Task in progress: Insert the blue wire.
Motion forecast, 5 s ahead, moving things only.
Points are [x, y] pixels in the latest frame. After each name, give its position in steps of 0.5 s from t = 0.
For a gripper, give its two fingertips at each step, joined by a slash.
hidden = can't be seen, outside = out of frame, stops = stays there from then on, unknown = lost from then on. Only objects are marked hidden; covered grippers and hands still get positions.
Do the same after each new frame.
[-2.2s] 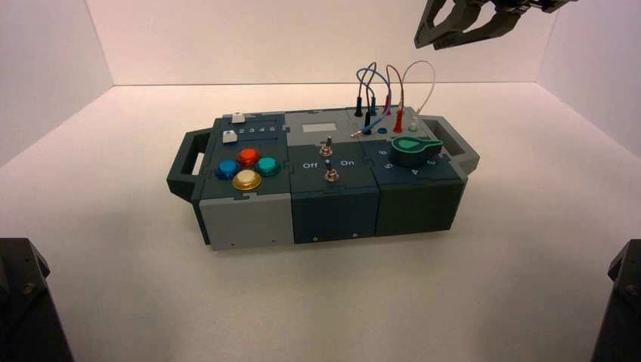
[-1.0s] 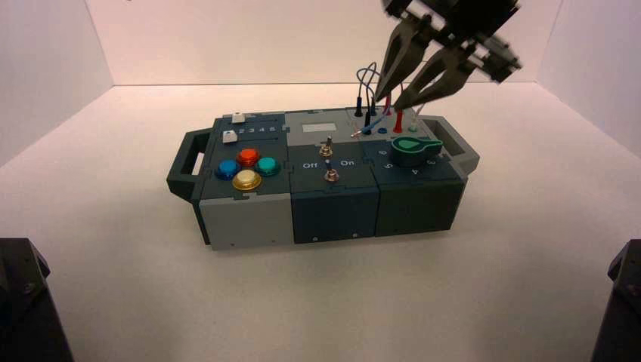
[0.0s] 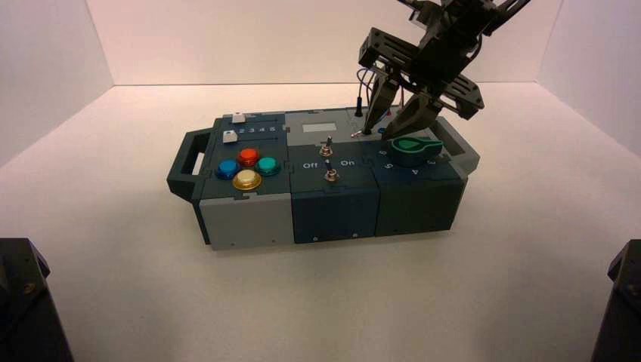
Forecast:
robot's right gripper: [356, 119]/[396, 139] [355, 117]/[394, 136] [348, 114]/[387, 132] [355, 119]/[378, 130] [361, 124]/[375, 130] [374, 129]/[383, 133] [379, 129]/[380, 130] [378, 122]/[379, 122] [379, 115]/[381, 116] [382, 109]/[383, 109] [385, 102]/[386, 102]

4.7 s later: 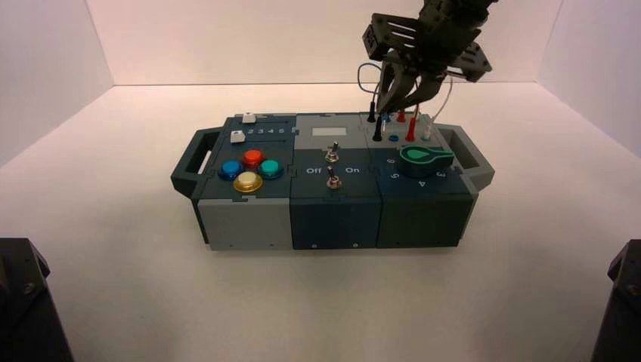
robot's left gripper: outside outside outside outside outside [146, 15]/[146, 15] stops
robot's right gripper: [383, 104]/[384, 105] [391, 103]/[392, 103] [398, 100]/[400, 101] [400, 99]/[402, 99] [399, 91]/[400, 91] [399, 101]/[400, 100] [383, 121]/[384, 121] [380, 114]/[381, 114] [382, 113]/[383, 113] stops

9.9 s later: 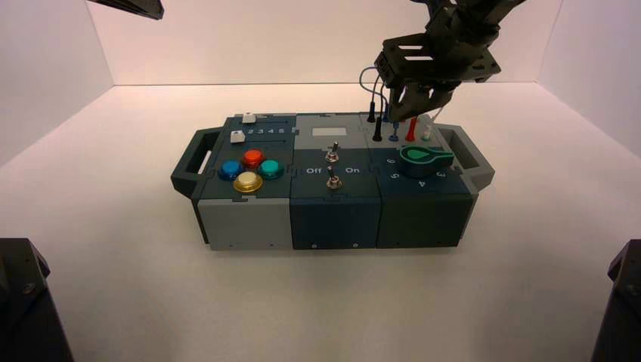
robot's right gripper: [395, 114]/[397, 114] [395, 115]/[396, 115] [395, 117]/[396, 117] [393, 115]/[394, 115] [392, 114]/[393, 114] [389, 110]/[391, 110] [389, 115]/[391, 115] [392, 119]/[393, 119] [396, 122]/[397, 121] [389, 130]/[390, 130] [387, 132]/[388, 132]

